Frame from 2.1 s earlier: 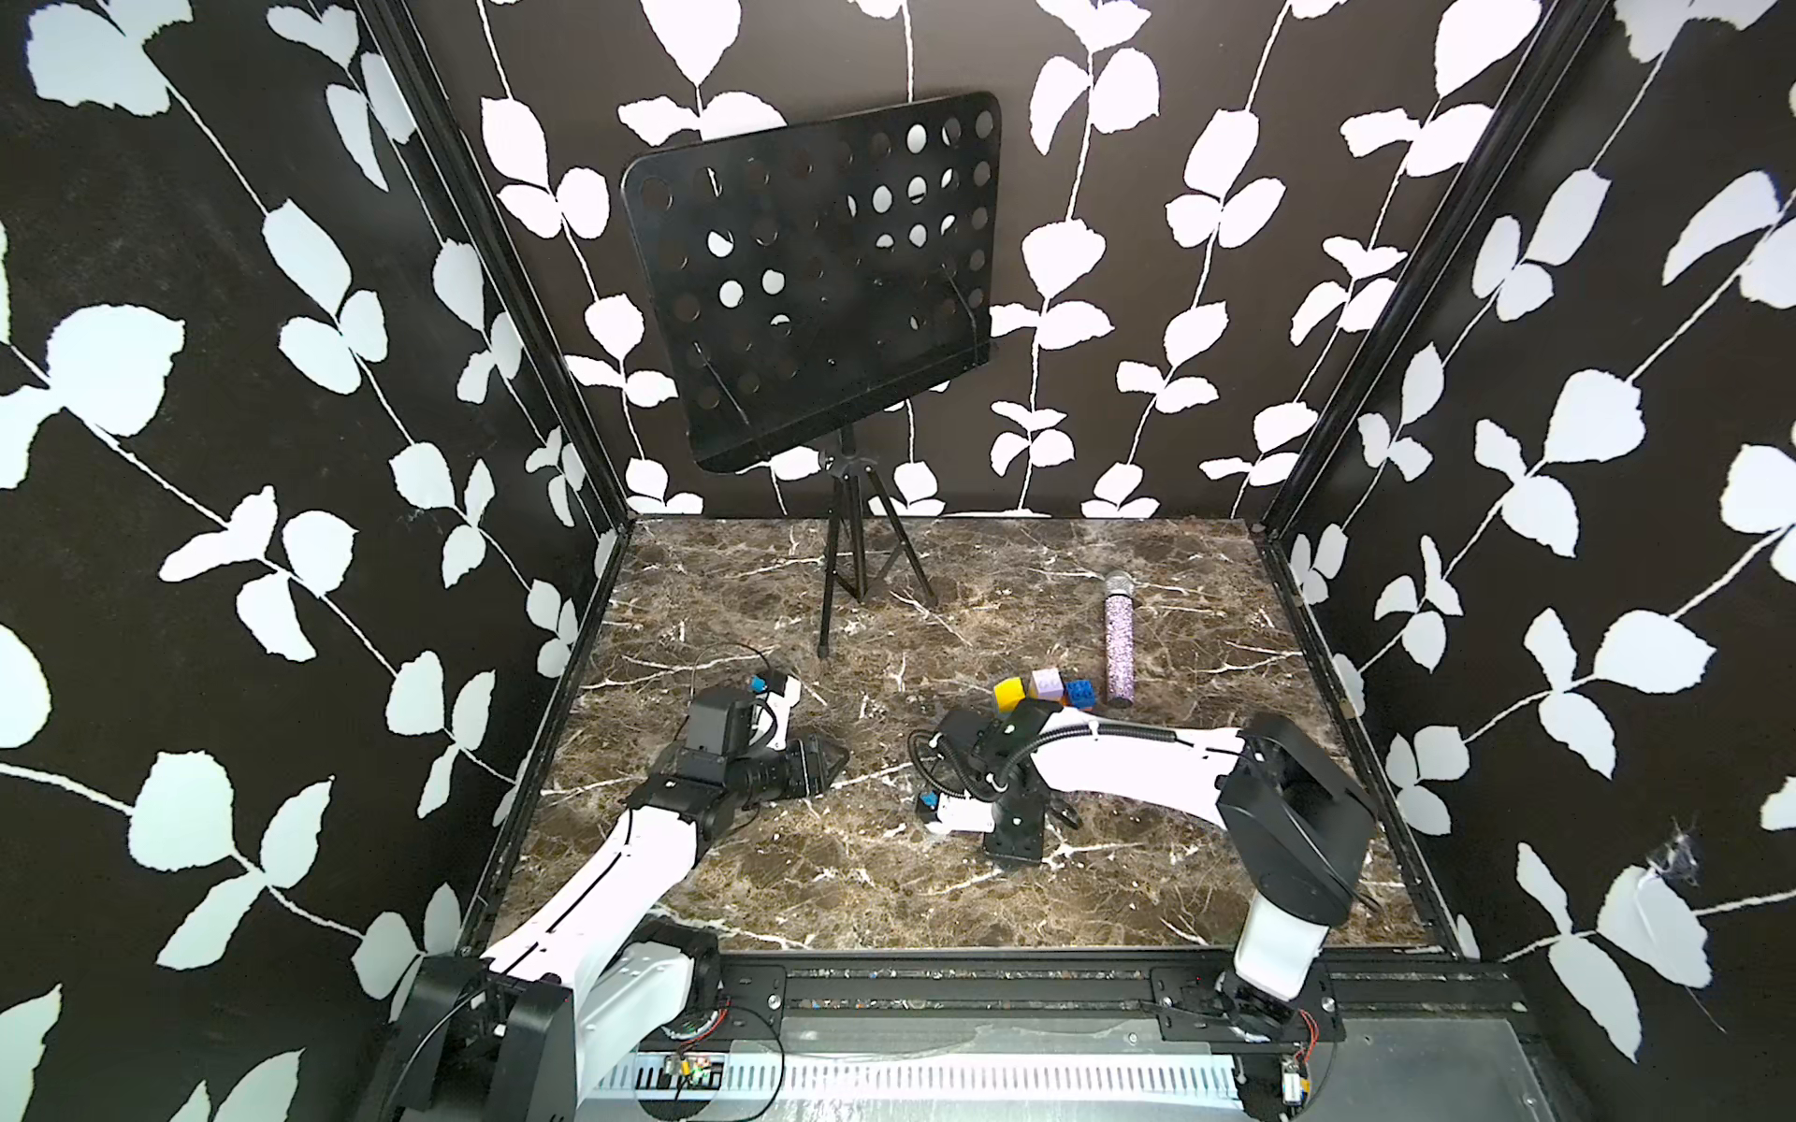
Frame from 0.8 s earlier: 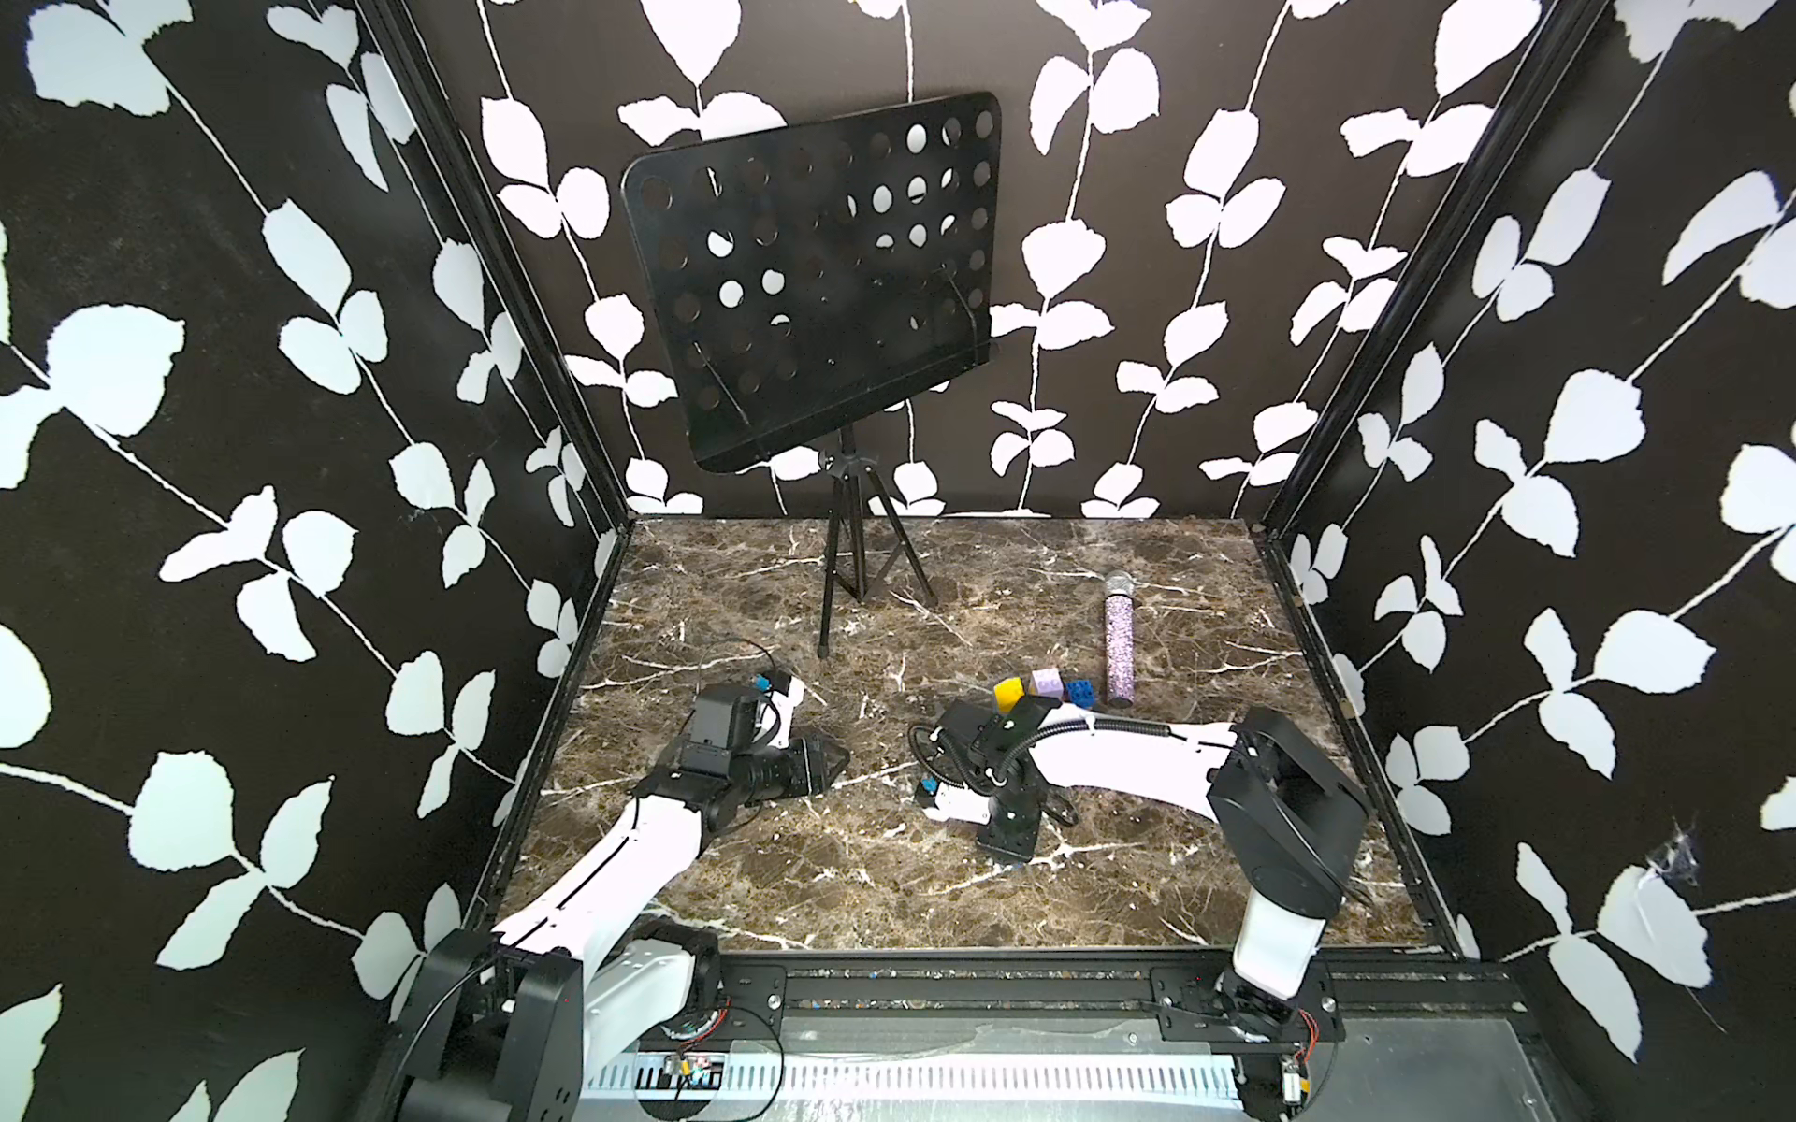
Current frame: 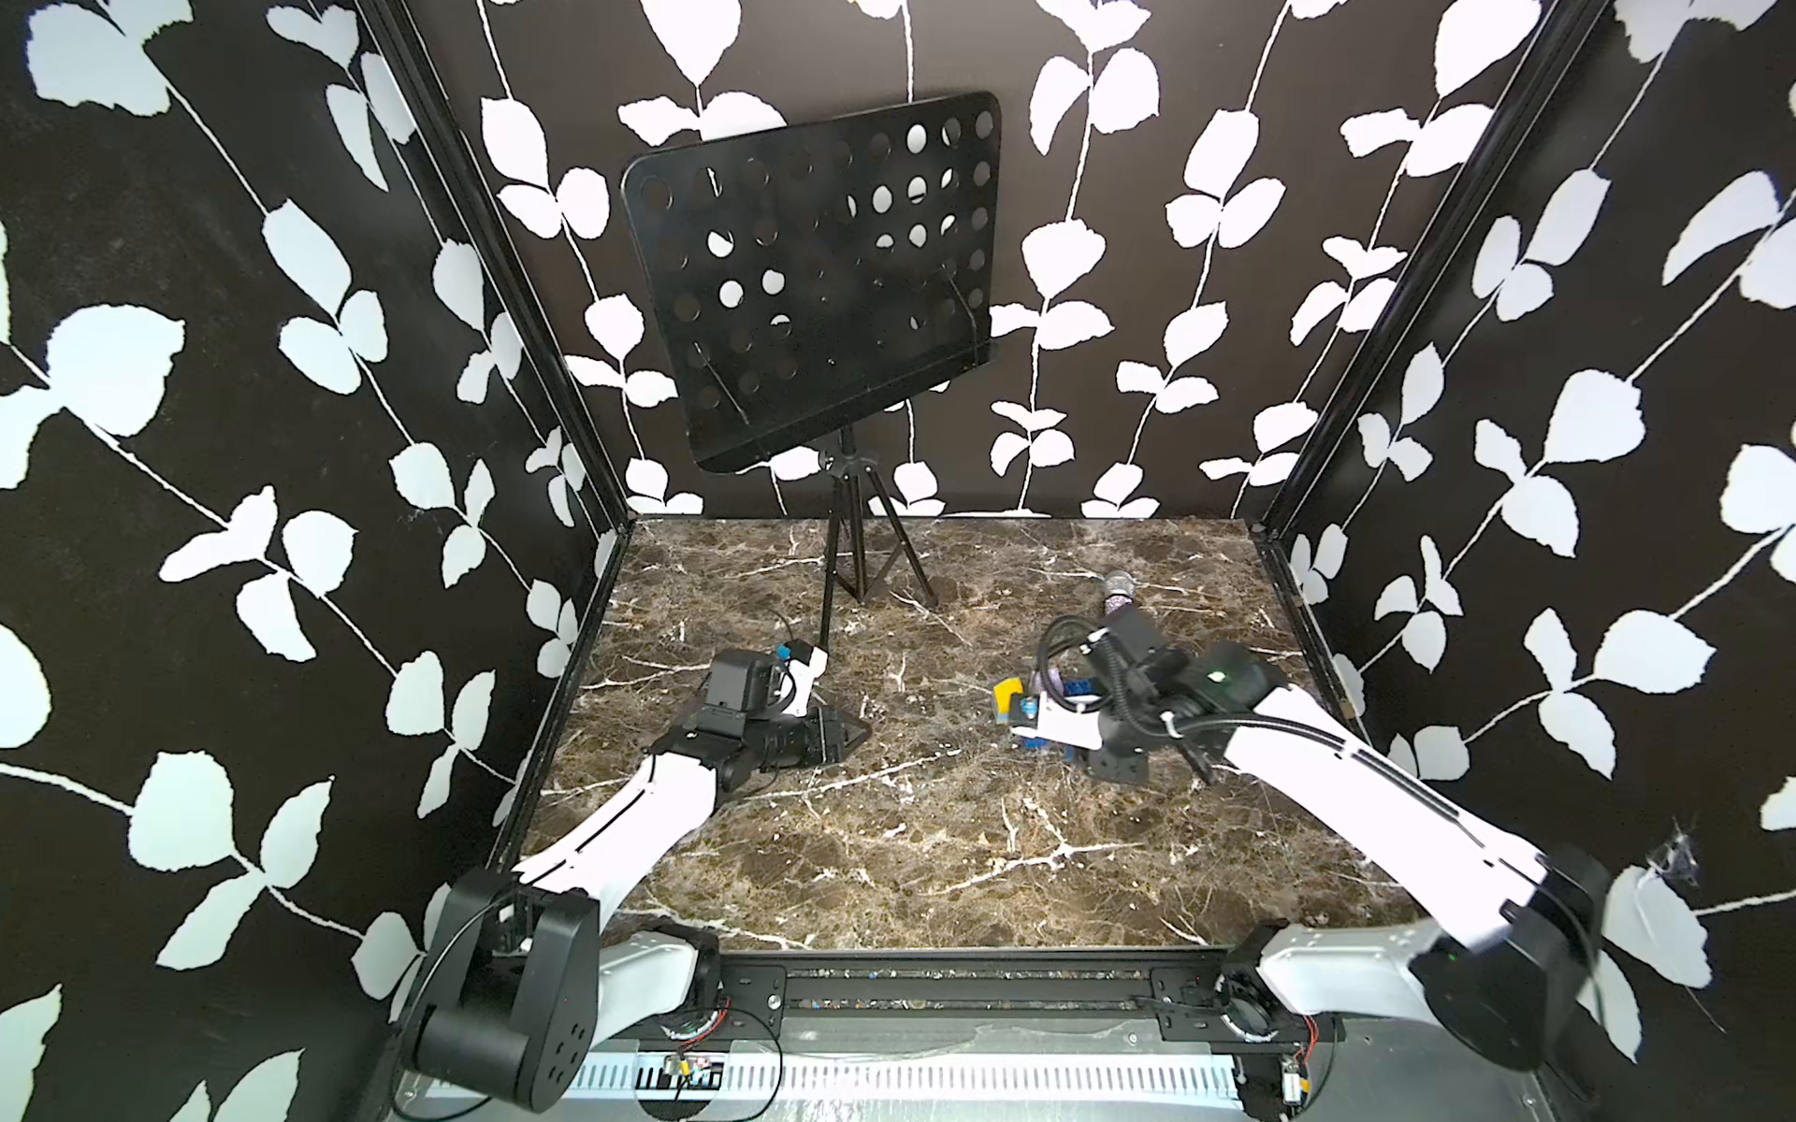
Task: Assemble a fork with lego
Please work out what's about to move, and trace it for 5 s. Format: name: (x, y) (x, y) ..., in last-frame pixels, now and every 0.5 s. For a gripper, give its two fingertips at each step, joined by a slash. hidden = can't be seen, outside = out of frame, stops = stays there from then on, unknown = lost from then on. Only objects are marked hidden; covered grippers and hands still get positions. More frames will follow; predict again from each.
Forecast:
robot's left gripper: (850, 734)/(870, 730) (930, 694)/(954, 684) (976, 685)/(1000, 669) (991, 690)/(1014, 672) (996, 695)/(1021, 674) (1000, 721)/(1031, 700) stops
robot's right gripper: (1072, 759)/(1074, 738) (1095, 695)/(1094, 675) (1080, 683)/(1075, 665) (1085, 685)/(1080, 668) (1082, 681)/(1078, 664) (1079, 685)/(1075, 668) (1079, 686)/(1075, 669) (1078, 690)/(1074, 673) (1077, 695)/(1074, 678) stops

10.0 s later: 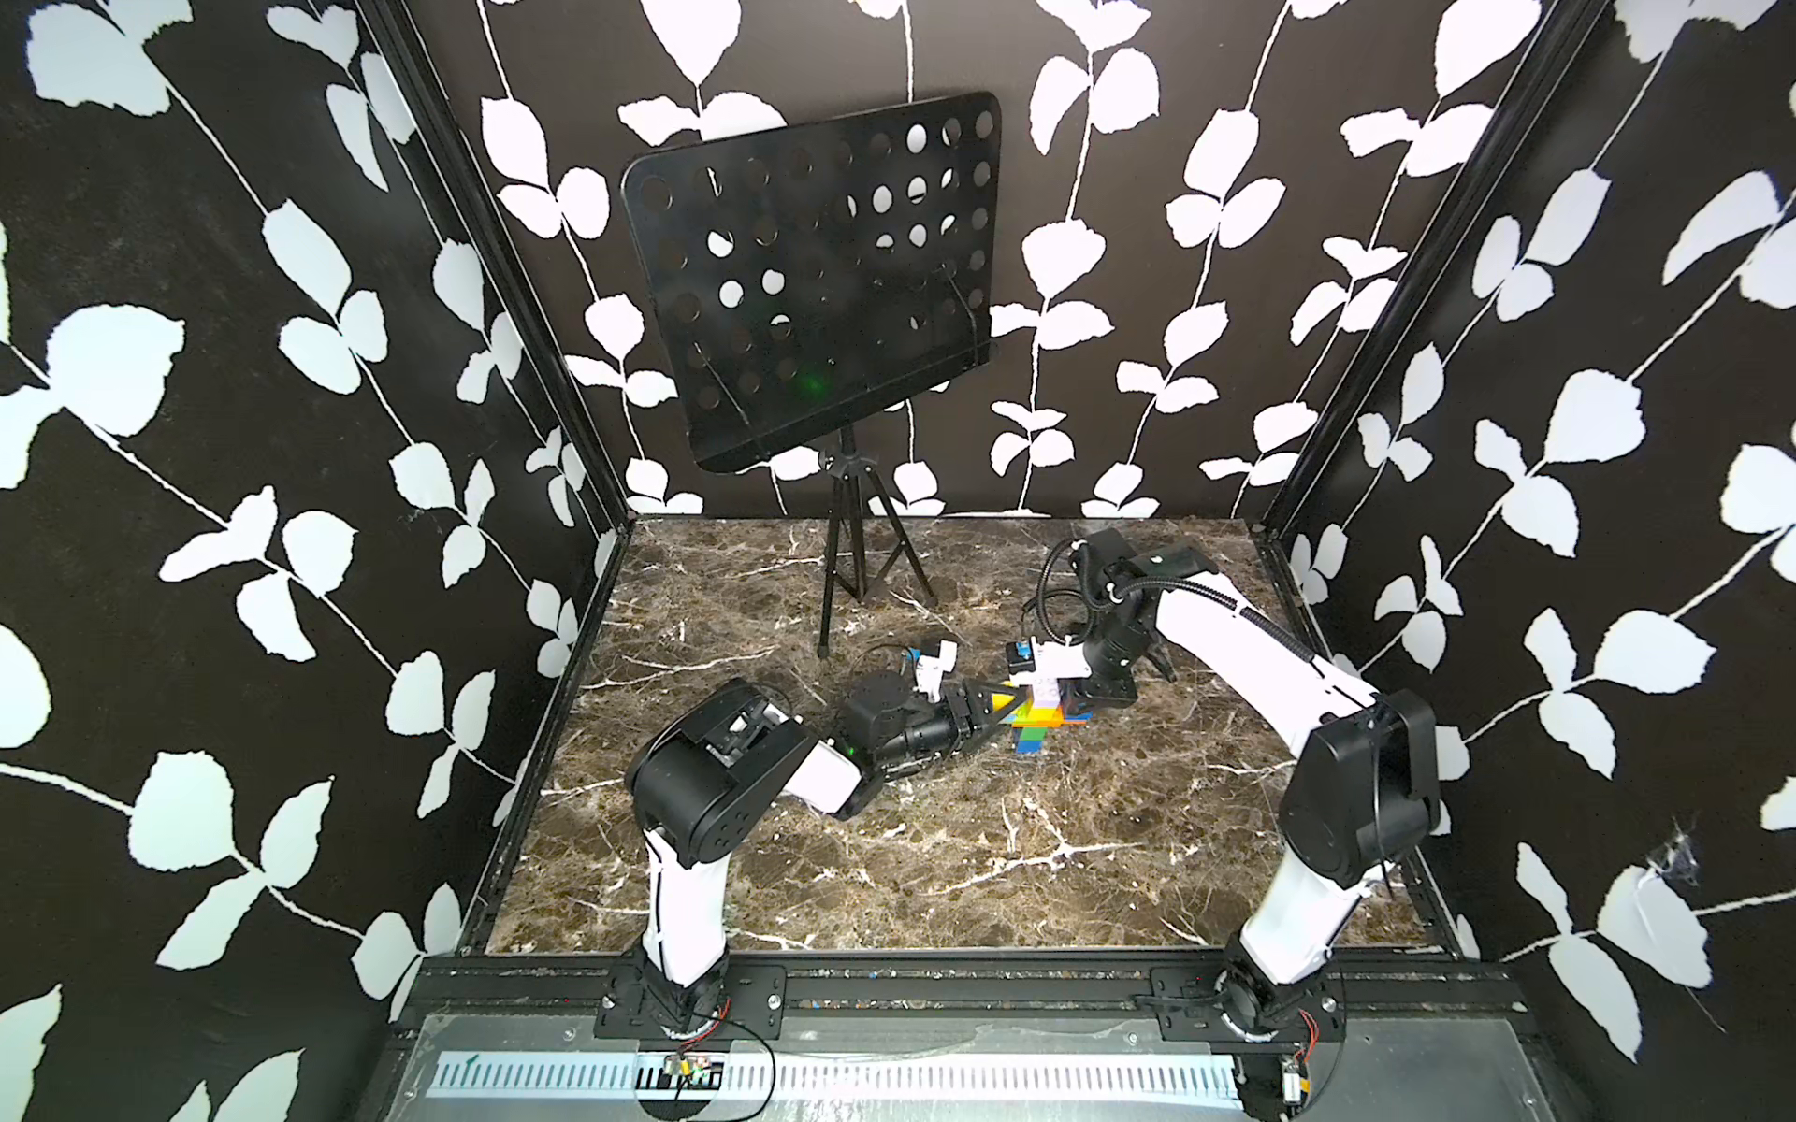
multicolored lego fork assembly: (1036, 712) (1038, 716) (1066, 734) (1131, 752) stops
robot's left gripper: (1009, 717)/(1021, 699) (1009, 716)/(1022, 697) (992, 746)/(1012, 722) (973, 739)/(1002, 720) (950, 719)/(999, 721) (947, 723)/(994, 725) (916, 719)/(966, 725) (906, 721)/(952, 723) stops
robot's right gripper: (1068, 713)/(1064, 691) (1056, 712)/(1053, 681) (1058, 712)/(1055, 681) (1065, 687)/(1079, 640) (1049, 632)/(1077, 604) (1056, 577)/(1048, 593) (1090, 652)/(1152, 651) (1124, 762)/(1163, 725) (1118, 763)/(1145, 727) stops

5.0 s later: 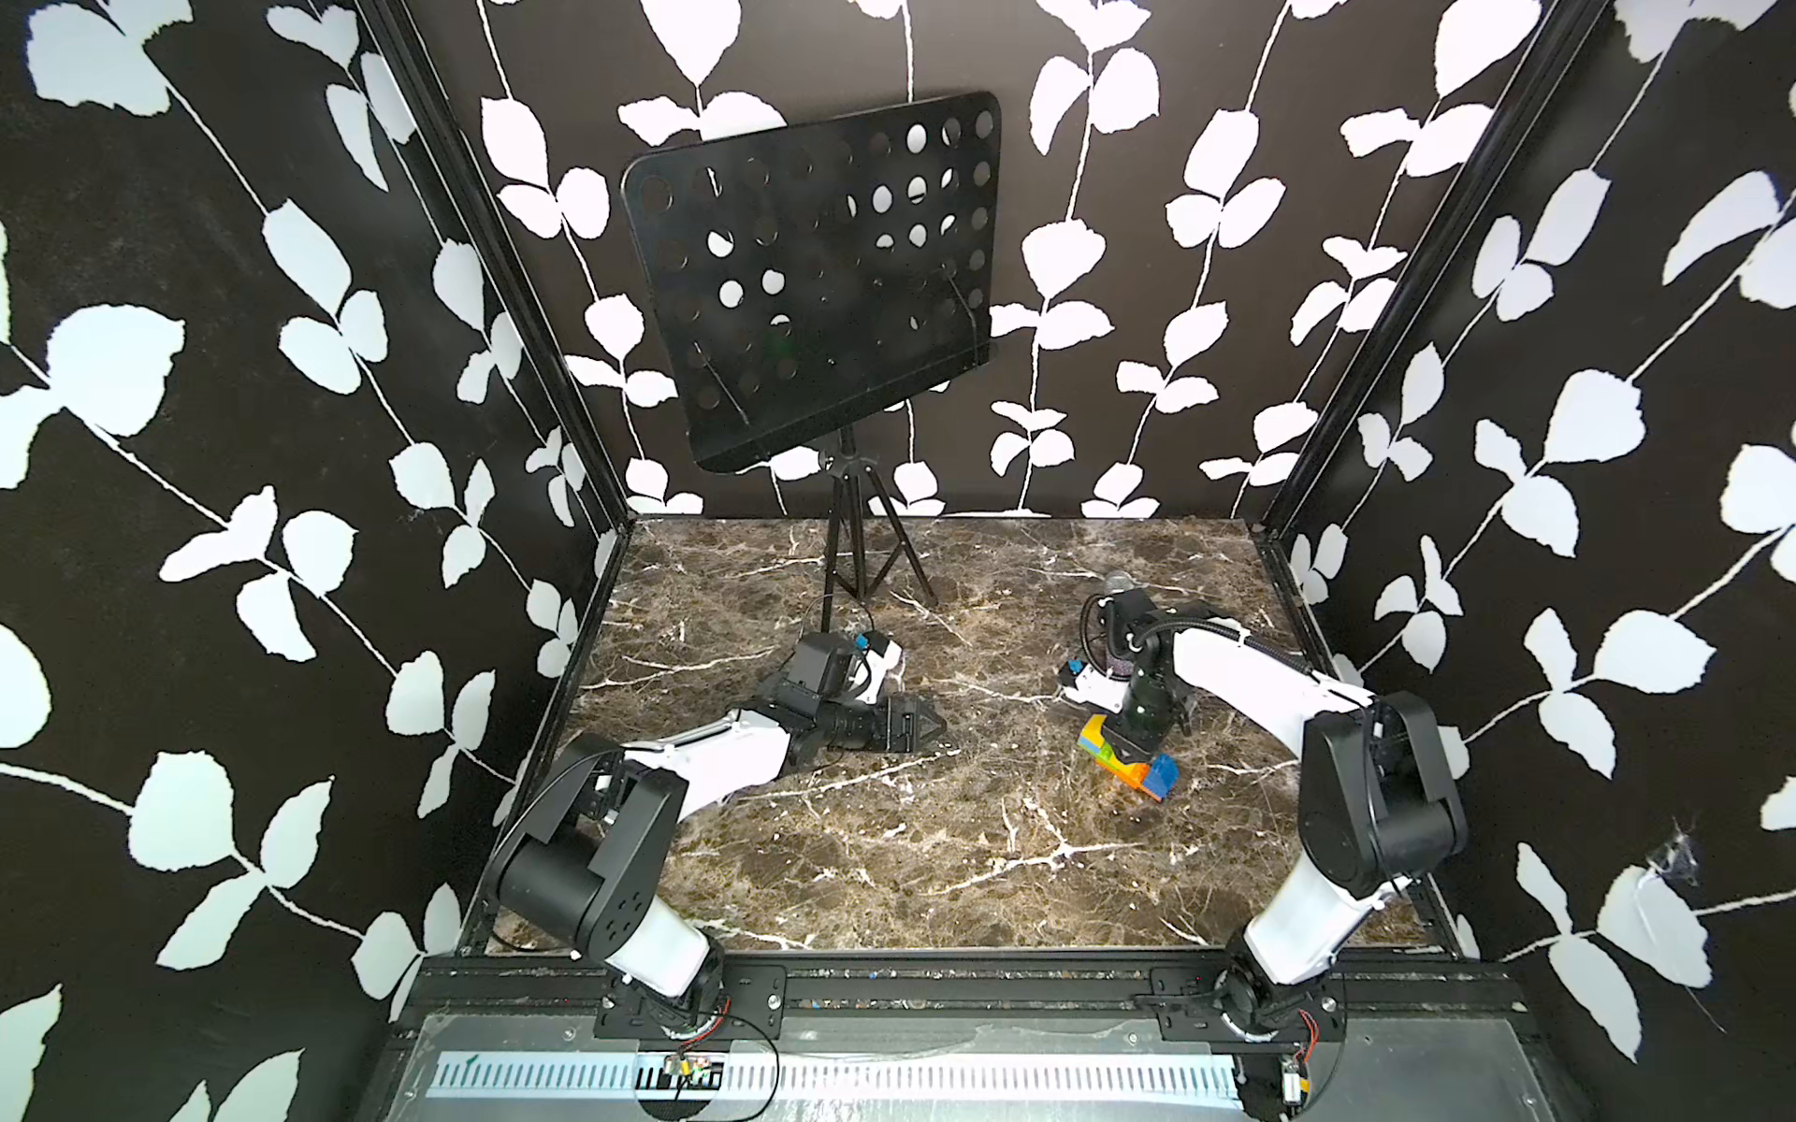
multicolored lego fork assembly: (1128, 755) (1128, 755) (1125, 726) (1121, 698) (1125, 687) (1129, 687) (1131, 687) (1128, 684) (1128, 684) (1126, 684) (1114, 691)
robot's right gripper: (1122, 758)/(1138, 738) (1124, 761)/(1135, 746) (1142, 711)/(1150, 695) (1131, 693)/(1133, 675) (1133, 685)/(1133, 668) (1141, 687)/(1140, 670) (1139, 688)/(1139, 671) (1136, 685)/(1136, 669) (1134, 693)/(1135, 676) (1129, 690)/(1130, 675) (1116, 690)/(1118, 675)

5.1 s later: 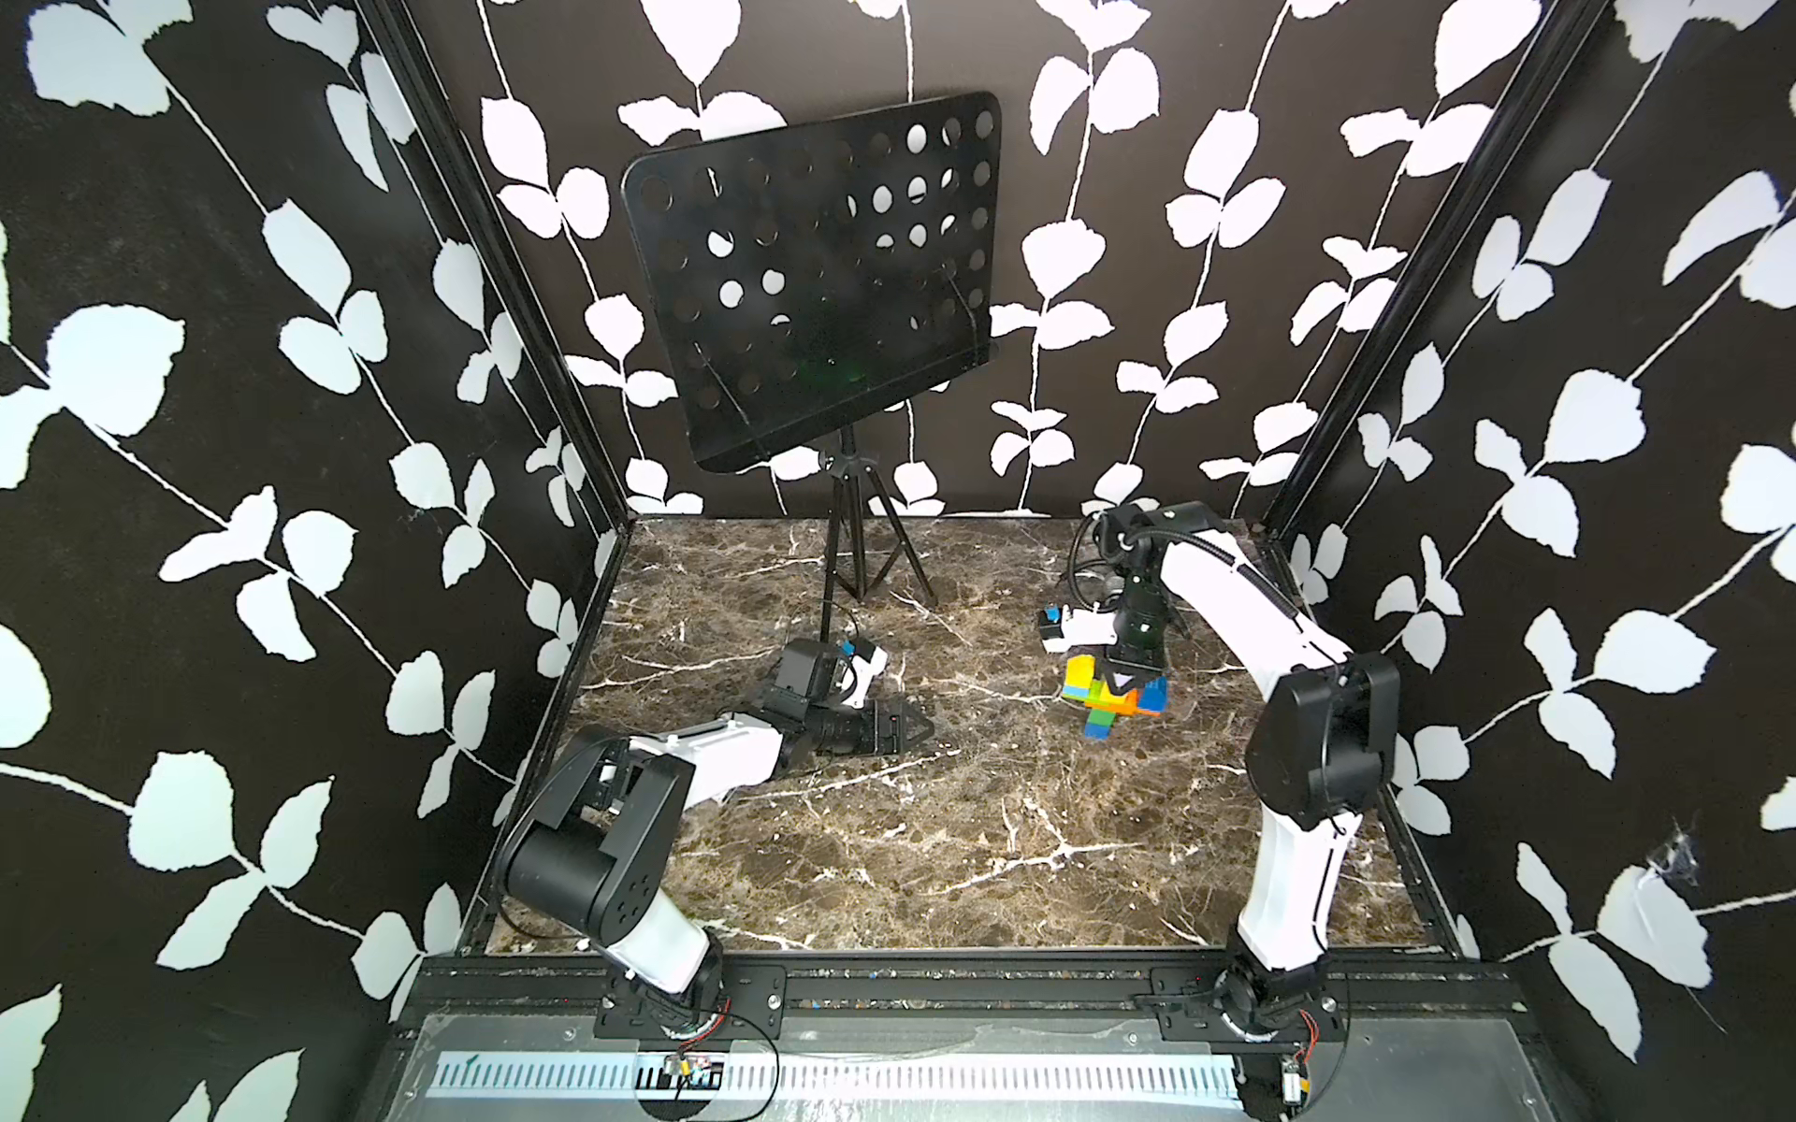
multicolored lego fork assembly: (1111, 693) (1097, 693) (1087, 694) (1084, 695) (1083, 694) (1080, 697) stops
robot's right gripper: (1111, 693)/(1112, 678) (1099, 694)/(1101, 678) (1092, 694)/(1092, 678) (1092, 691)/(1090, 675) (1088, 692)/(1085, 676) (1086, 698)/(1083, 682) (1086, 701)/(1083, 684) (1091, 702)/(1087, 685) (1086, 706)/(1083, 689) stops

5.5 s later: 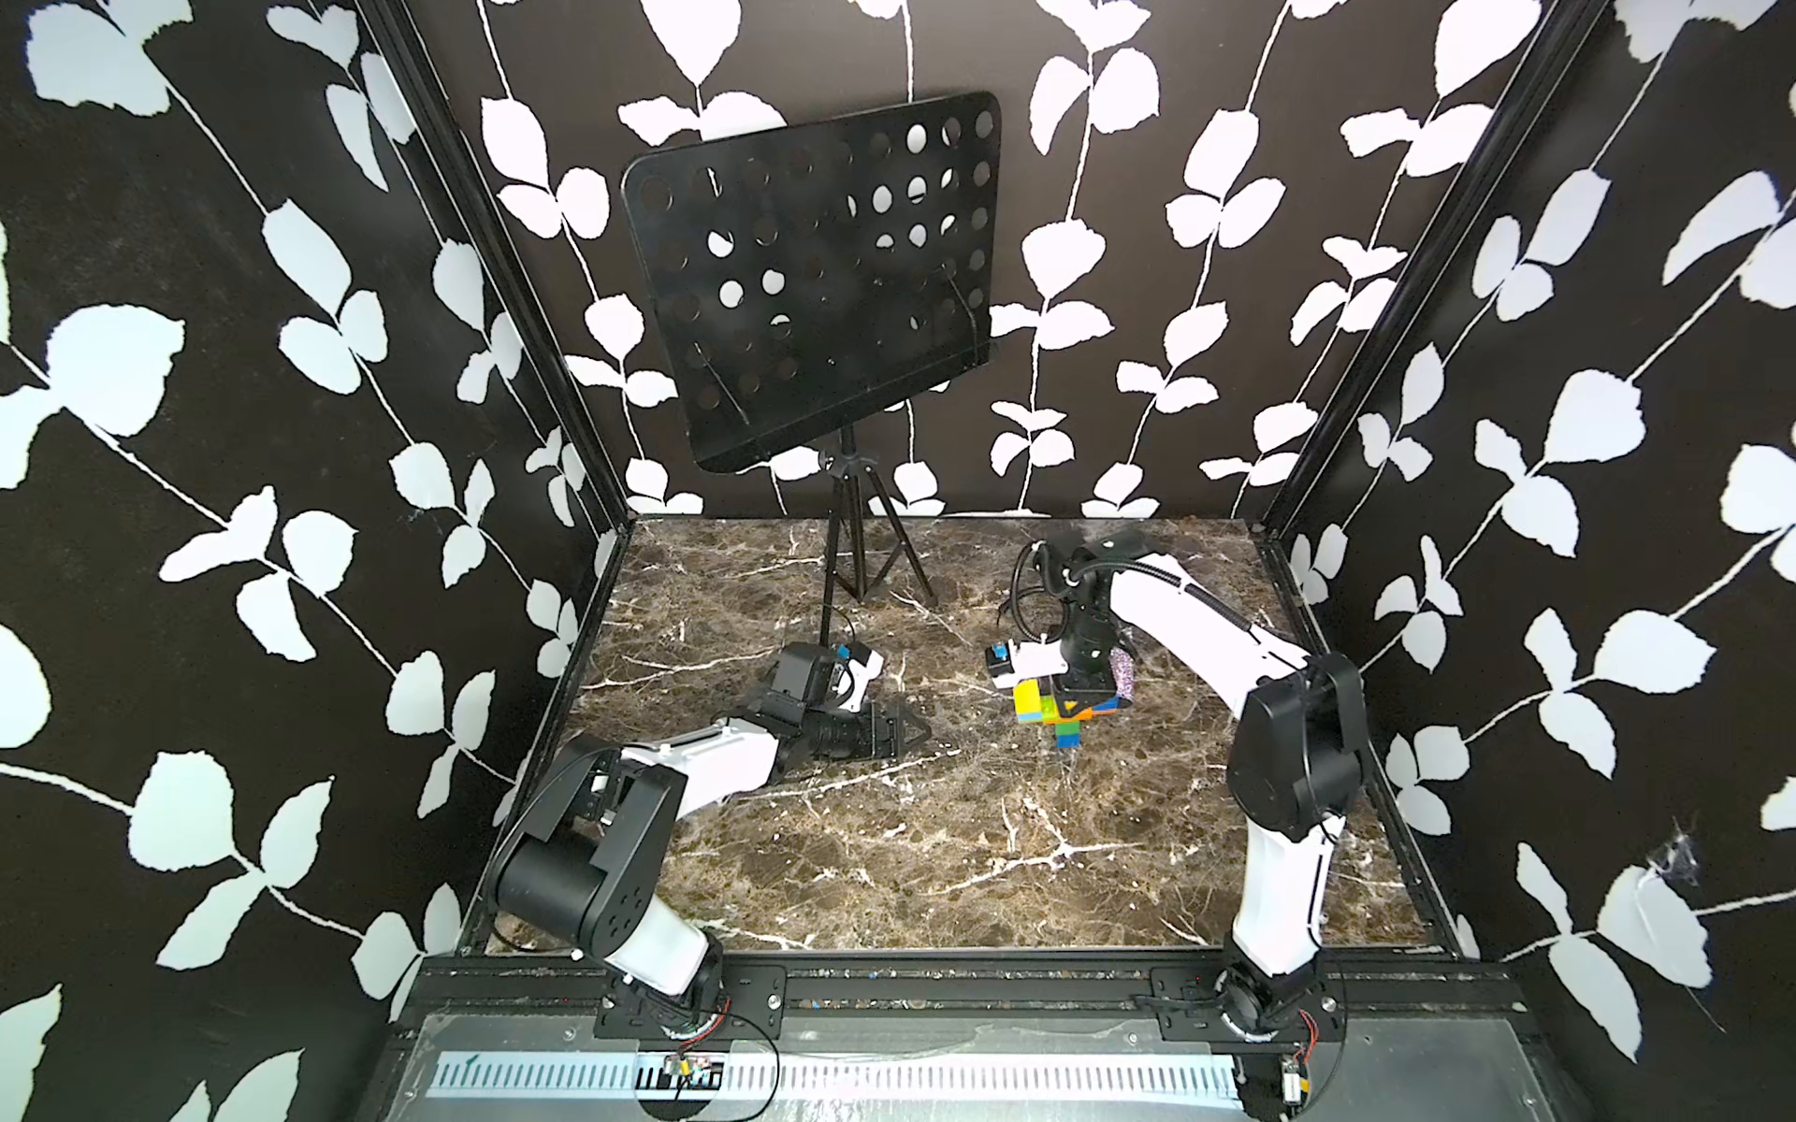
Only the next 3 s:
multicolored lego fork assembly: (1064, 707) (1055, 710) (1019, 738) (999, 808) stops
robot's left gripper: (889, 738)/(927, 732) (888, 738)/(926, 731) (875, 733)/(916, 729) (864, 734)/(908, 730) (857, 727)/(903, 724) (705, 655)/(773, 649) (702, 683)/(766, 685)
robot's right gripper: (1064, 718)/(1060, 697) (1056, 724)/(1053, 708) (1018, 743)/(1014, 731) (996, 755)/(991, 740) (1012, 735)/(1023, 703) (1147, 688)/(1210, 671) (1187, 669)/(1255, 672)

